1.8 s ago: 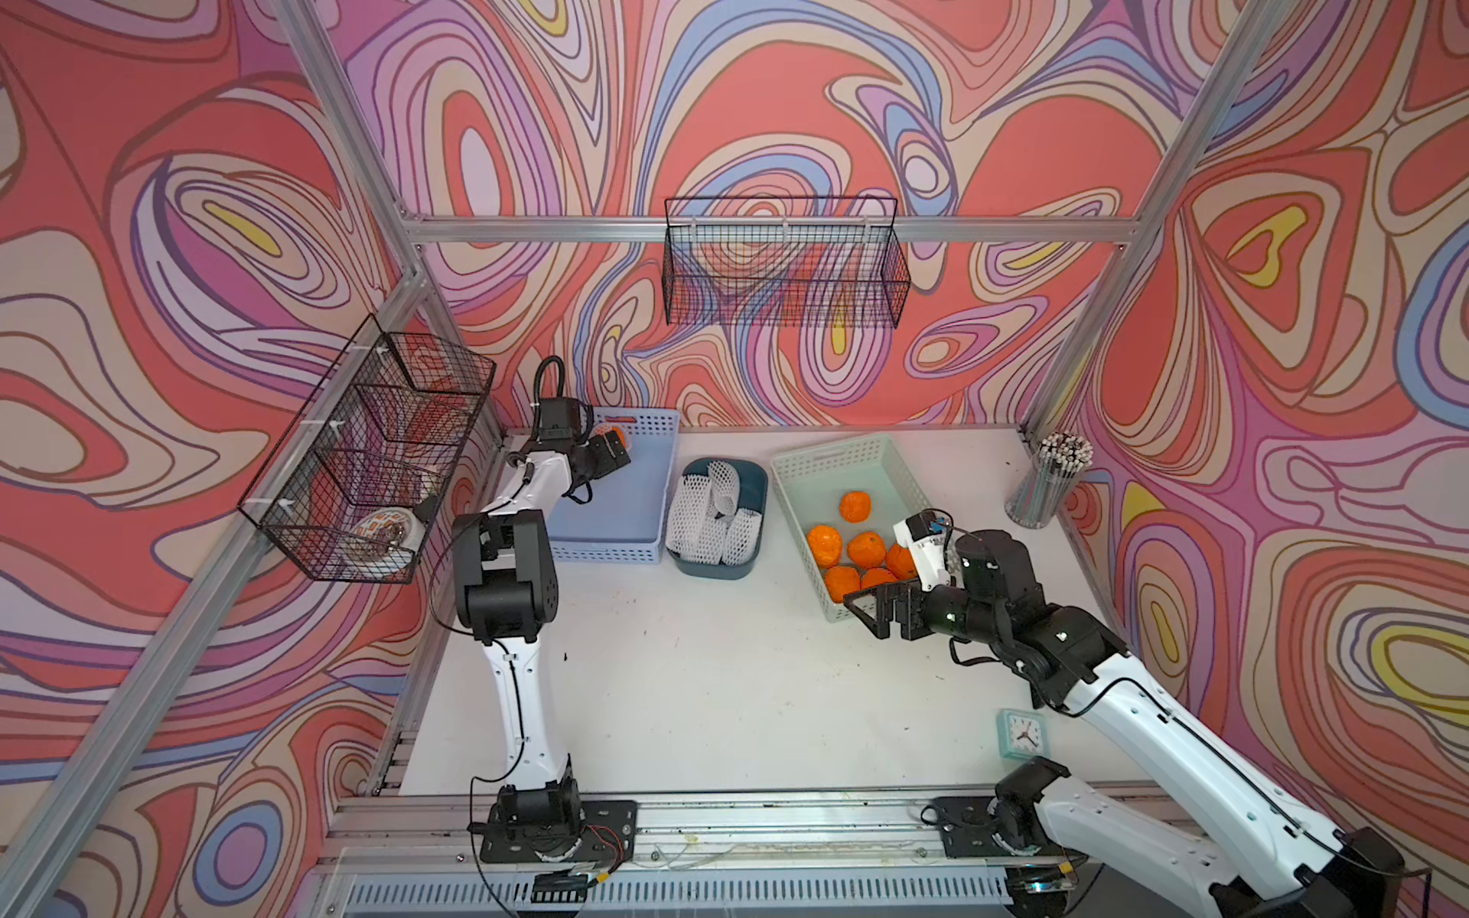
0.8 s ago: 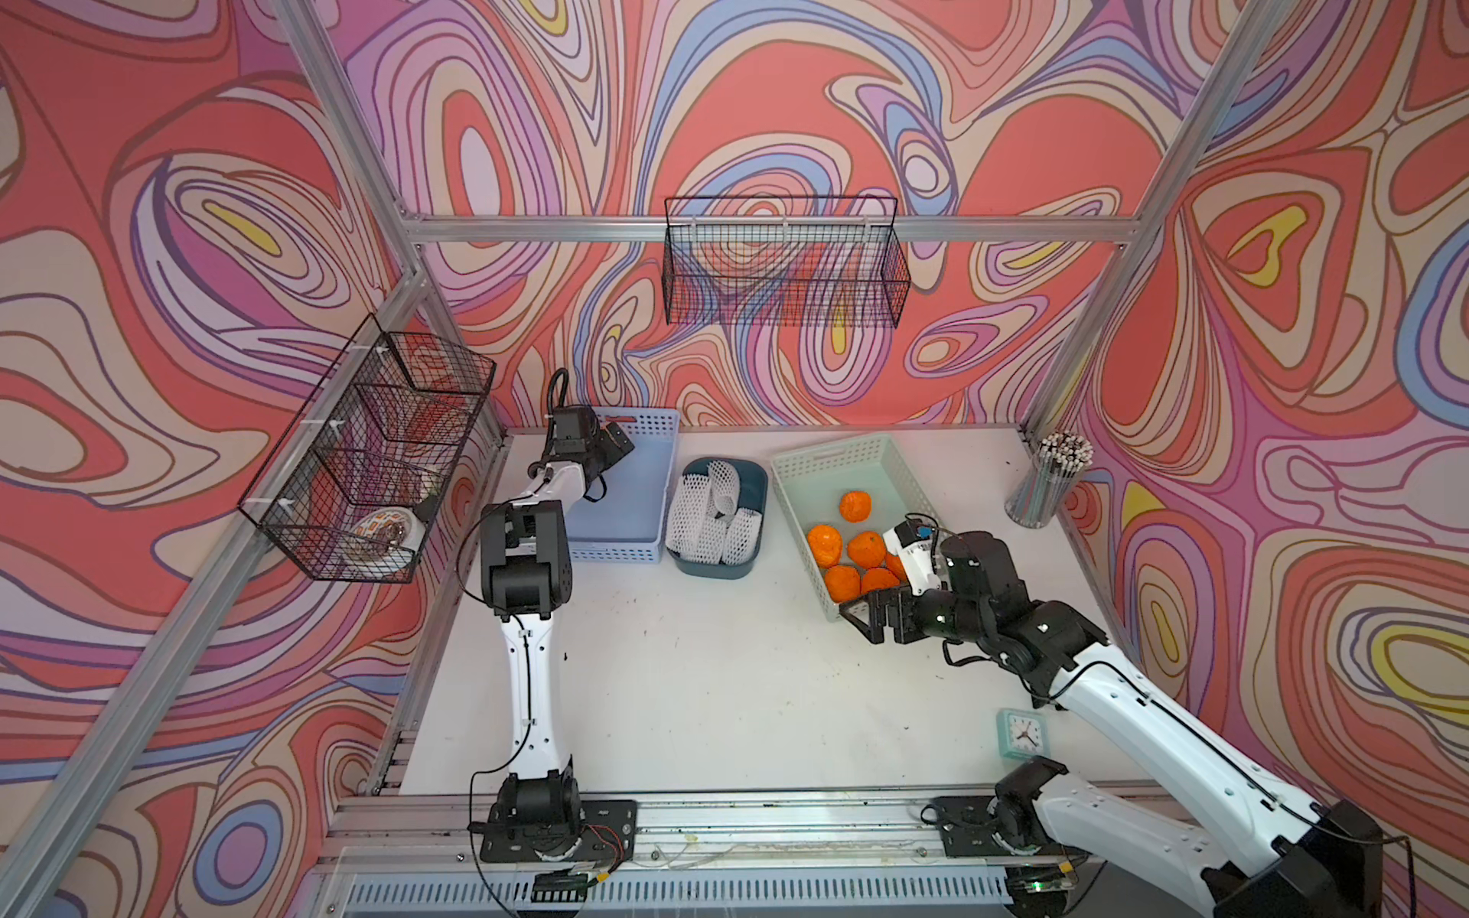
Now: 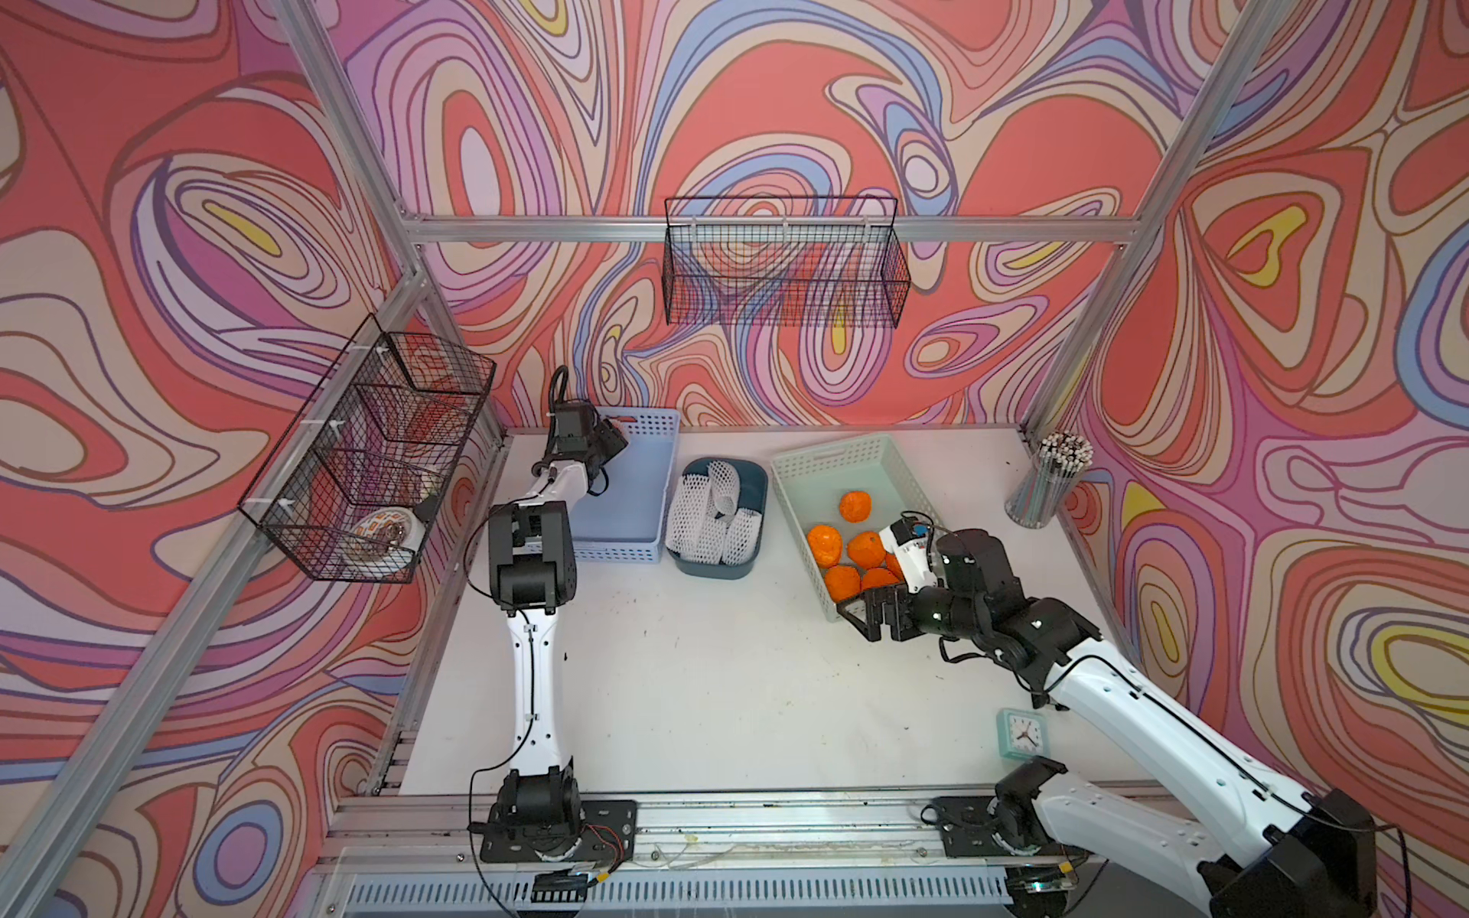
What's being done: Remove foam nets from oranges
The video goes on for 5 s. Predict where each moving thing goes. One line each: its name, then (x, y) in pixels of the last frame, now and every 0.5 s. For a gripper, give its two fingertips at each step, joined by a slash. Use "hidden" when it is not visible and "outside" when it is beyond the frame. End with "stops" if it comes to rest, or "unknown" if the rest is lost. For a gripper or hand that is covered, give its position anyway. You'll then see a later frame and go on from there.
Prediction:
orange: (611, 438) (613, 434) (693, 461) (741, 609) (752, 647) (752, 652) (751, 655) (755, 654) (760, 655) (752, 669) (743, 678)
white foam net: hidden (613, 434) (691, 461) (739, 607) (750, 645) (750, 650) (749, 653) (751, 652) (754, 652) (747, 664) (739, 673)
robot's left gripper: (599, 447)/(619, 430) (600, 445)/(619, 428) (676, 465)/(700, 455) (738, 622)/(764, 617) (740, 659)/(762, 649) (740, 663)/(761, 652) (737, 666)/(758, 655) (745, 660)/(764, 651) (752, 661)/(769, 655) (733, 675)/(754, 673) (727, 683)/(750, 683)
robot's right gripper: (838, 607)/(882, 596) (839, 605)/(883, 594) (826, 598)/(866, 595) (829, 628)/(864, 625) (794, 671)/(825, 669) (769, 655)/(794, 654) (772, 653)/(781, 653) (776, 654)/(783, 654) (769, 658)/(792, 656) (778, 661)/(806, 657) (767, 662)/(787, 665)

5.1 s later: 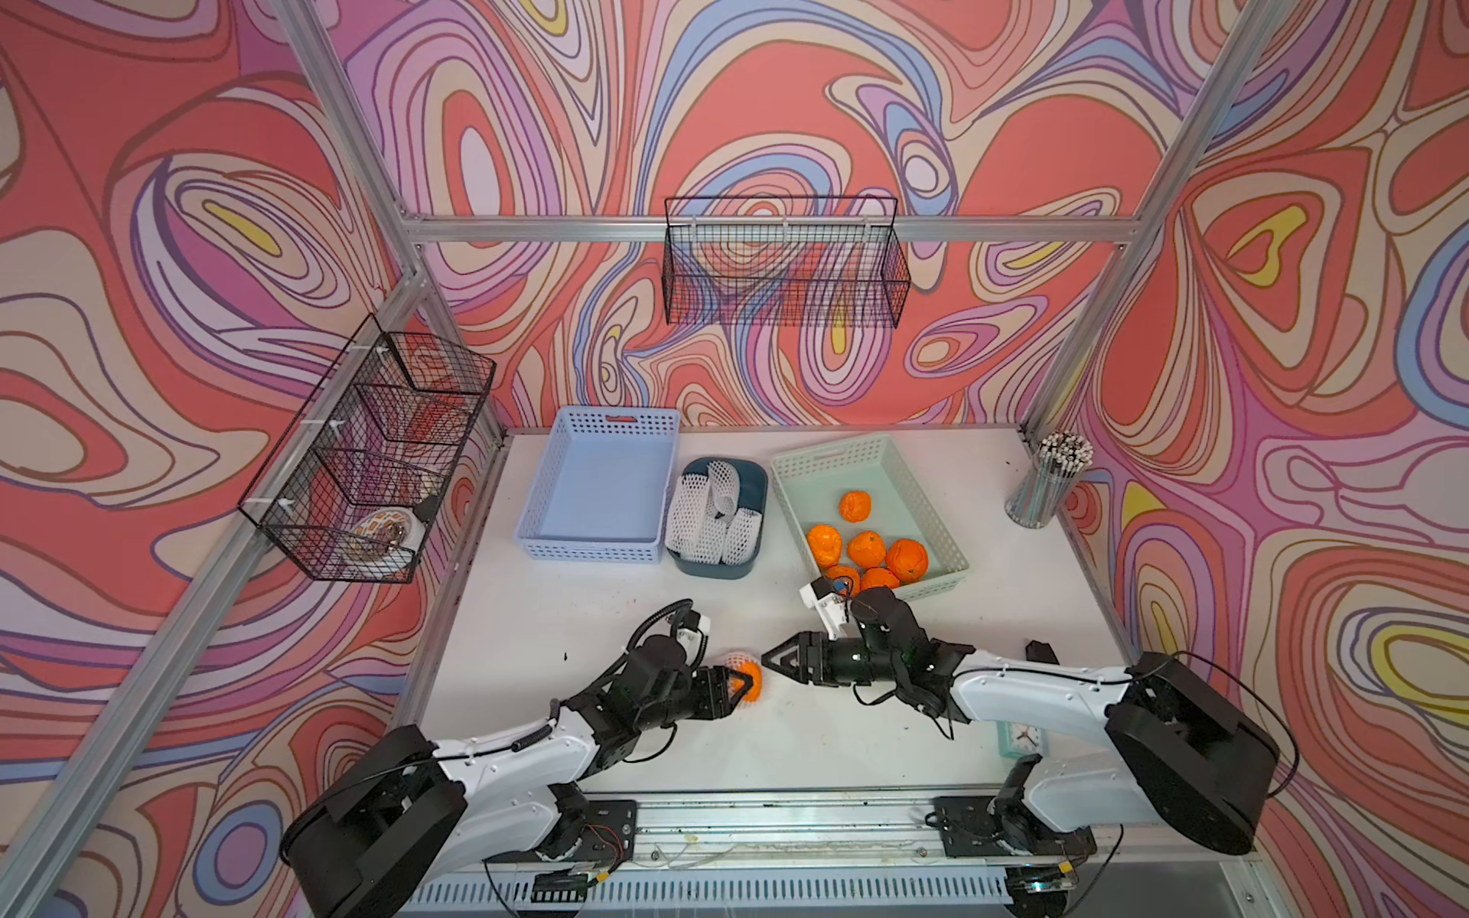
orange: (741, 679) (741, 679) (741, 679) (748, 684) (756, 689) (764, 693) (776, 695) (779, 697) (782, 697) (789, 694) (797, 691)
white foam net: (737, 675) (737, 675) (737, 675) (740, 679) (743, 683) (749, 687) (762, 692) (767, 694) (770, 694) (775, 691) (782, 688)
robot's left gripper: (727, 682)/(750, 682) (727, 680)/(750, 680) (727, 682)/(751, 682) (731, 685)/(754, 686) (736, 689)/(764, 693) (735, 681)/(765, 686) (711, 681)/(746, 683) (718, 682)/(750, 683) (744, 680)/(756, 680) stops
robot's right gripper: (763, 660)/(780, 664) (749, 677)/(765, 682) (744, 678)/(761, 684) (748, 674)/(767, 681) (747, 674)/(763, 683) (755, 678)/(770, 686) (770, 679)/(786, 686) (773, 682)/(789, 688) (775, 682)/(791, 688) (783, 678)/(799, 684) (791, 679)/(807, 684)

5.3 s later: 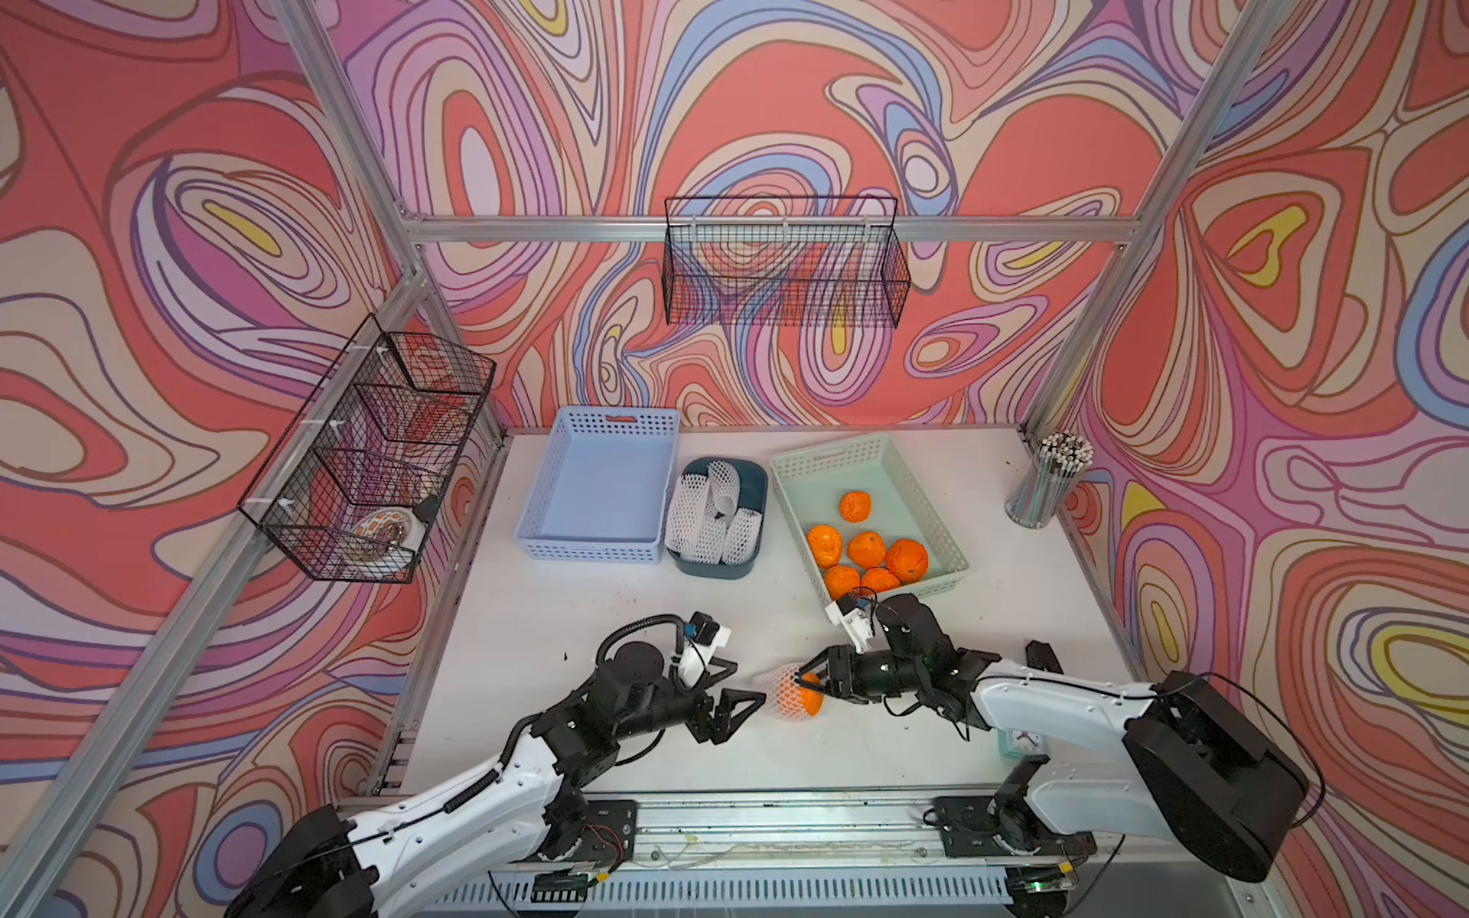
orange: (801, 691) (790, 682) (790, 673) (792, 673) (800, 681) (837, 617) (879, 561) (893, 524) (897, 511) stops
white foam net: (785, 688) (774, 682) (768, 673) (759, 661) (736, 639) (732, 548) (737, 535) stops
robot's left gripper: (737, 669)/(764, 699) (737, 665)/(769, 706) (756, 673)/(775, 700) (756, 677)/(758, 679) (730, 650)/(731, 651) (724, 558)/(726, 559) (713, 515)/(715, 515) (688, 514)/(742, 522) (692, 523)/(747, 527) (704, 517)/(759, 524) (709, 521)/(764, 538)
robot's right gripper: (794, 678)/(810, 683) (786, 670)/(795, 675) (786, 661)/(794, 666) (787, 661)/(795, 666) (797, 666)/(807, 671) (833, 603)/(849, 607) (873, 550)/(899, 555) (886, 506)/(913, 510) (889, 498)/(915, 503) (885, 496)/(911, 501) (897, 497)/(923, 501)

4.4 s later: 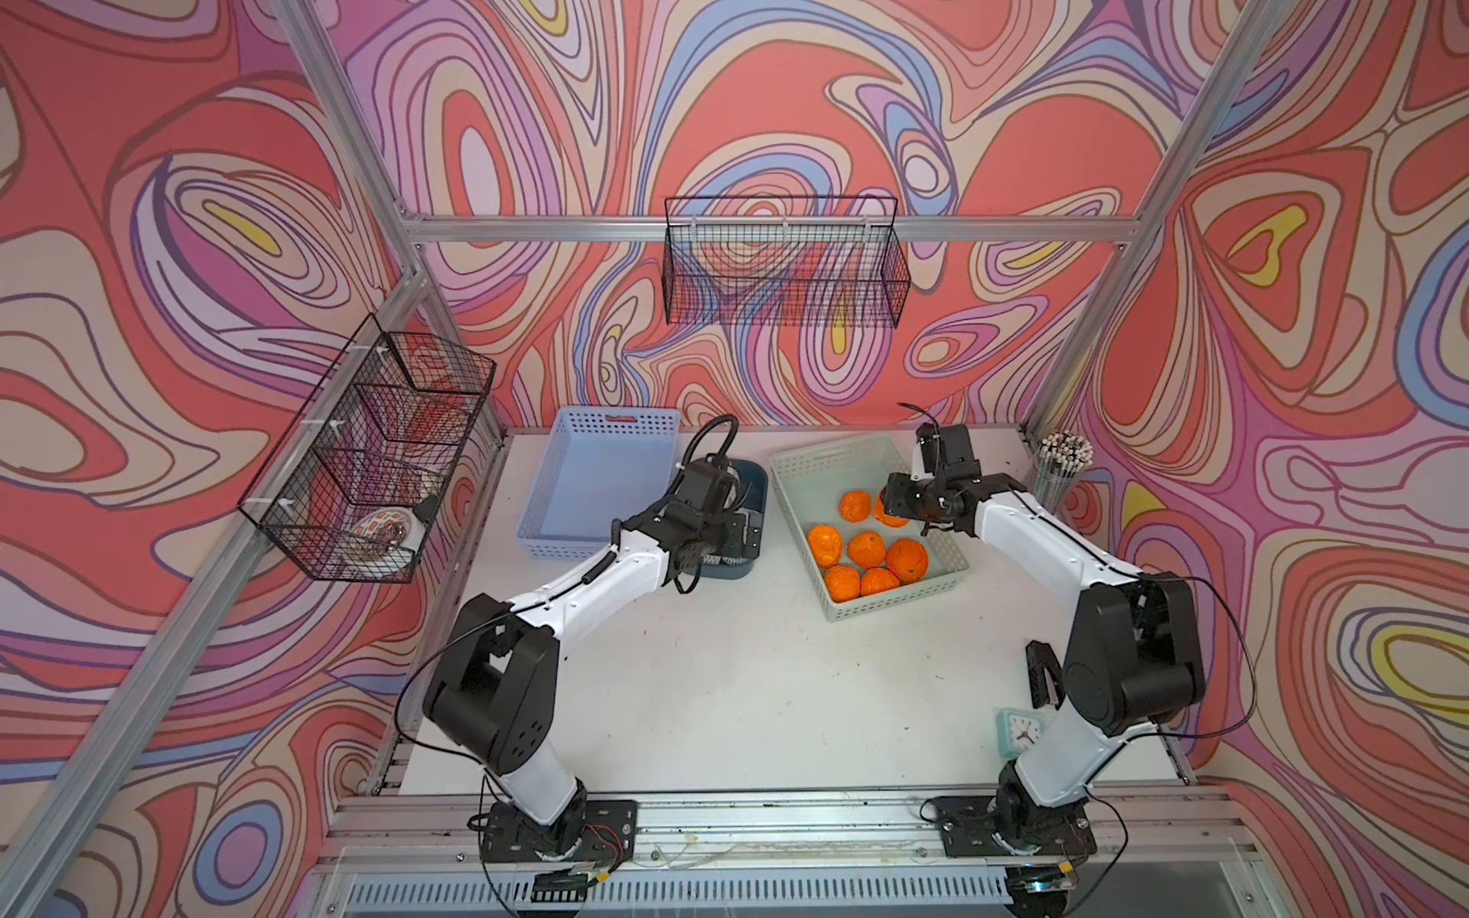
robot's left gripper: (703, 524)/(757, 530) (711, 517)/(766, 534) (693, 552)/(748, 569) (686, 556)/(744, 570) (704, 544)/(761, 551) (687, 548)/(739, 540) (698, 546)/(744, 533) (703, 540)/(746, 525) (704, 549)/(746, 533) (684, 573)/(732, 562) (686, 568)/(732, 554)
robot's right gripper: (884, 496)/(910, 500) (894, 497)/(921, 501) (901, 498)/(928, 502) (904, 496)/(930, 500) (887, 495)/(922, 501) (882, 467)/(929, 480) (836, 528)/(846, 535) (756, 554)/(761, 559) (716, 539)/(718, 544) (722, 539)/(726, 542) (726, 520)/(738, 527)

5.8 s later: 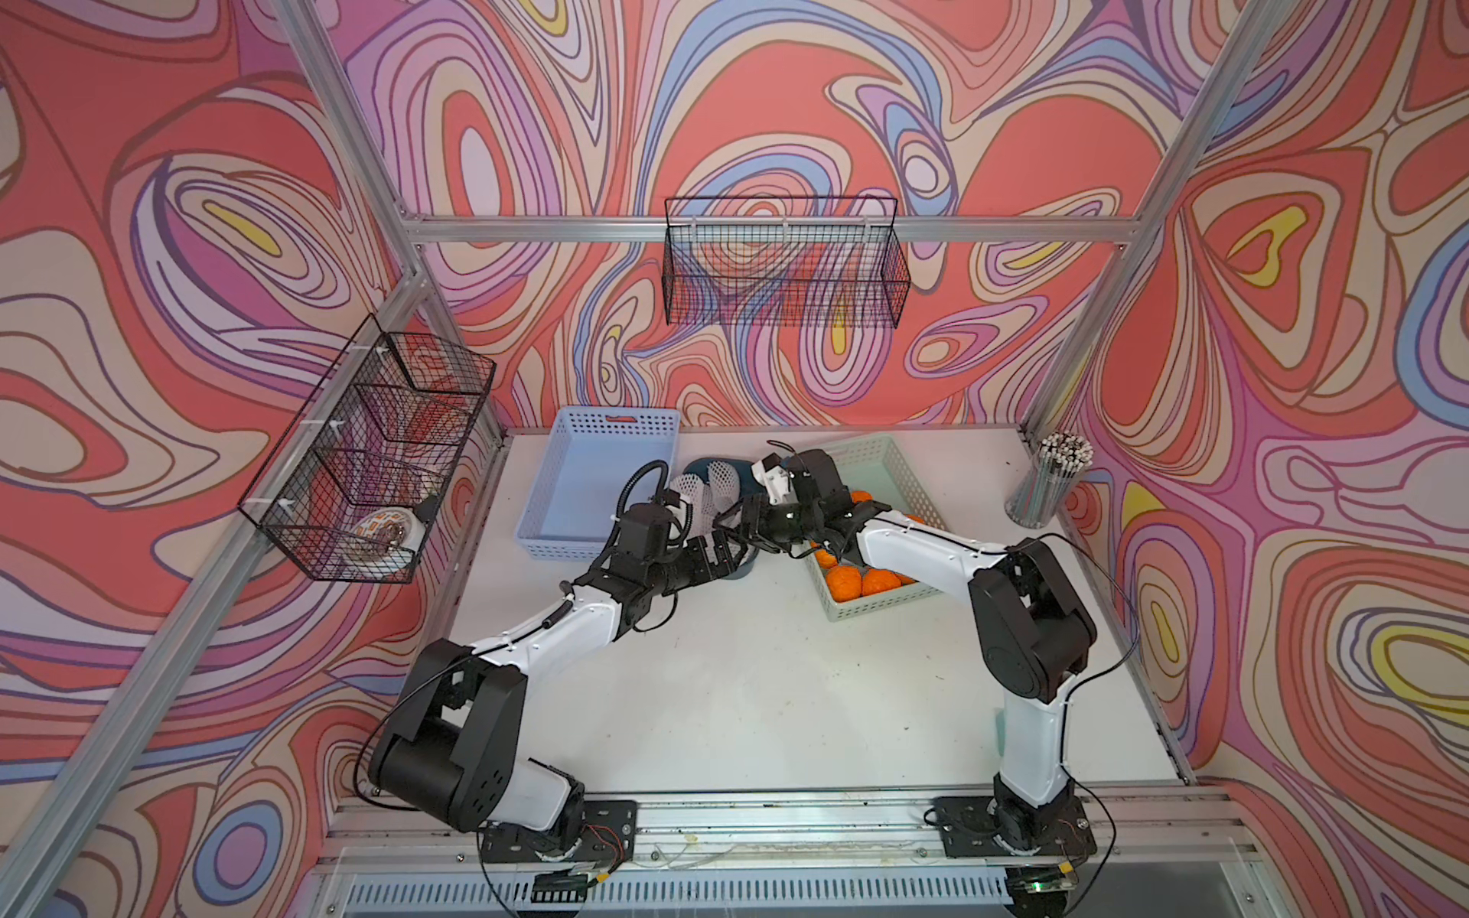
robot's left gripper: (703, 560)/(745, 545) (689, 548)/(730, 530) (667, 495)/(713, 480) (650, 509)/(700, 499) (595, 575)/(652, 565) (551, 596)/(615, 586) (550, 591)/(608, 580) (561, 574)/(618, 567) (564, 571)/(620, 568) (561, 554)/(617, 551) (561, 555)/(617, 551)
robot's right gripper: (713, 525)/(731, 535) (712, 553)/(718, 555) (709, 560)/(717, 562) (709, 520)/(721, 522) (804, 511)/(859, 505) (949, 563)/(1017, 572) (938, 568)/(999, 576) (927, 537)/(986, 544) (941, 523)/(998, 533) stops

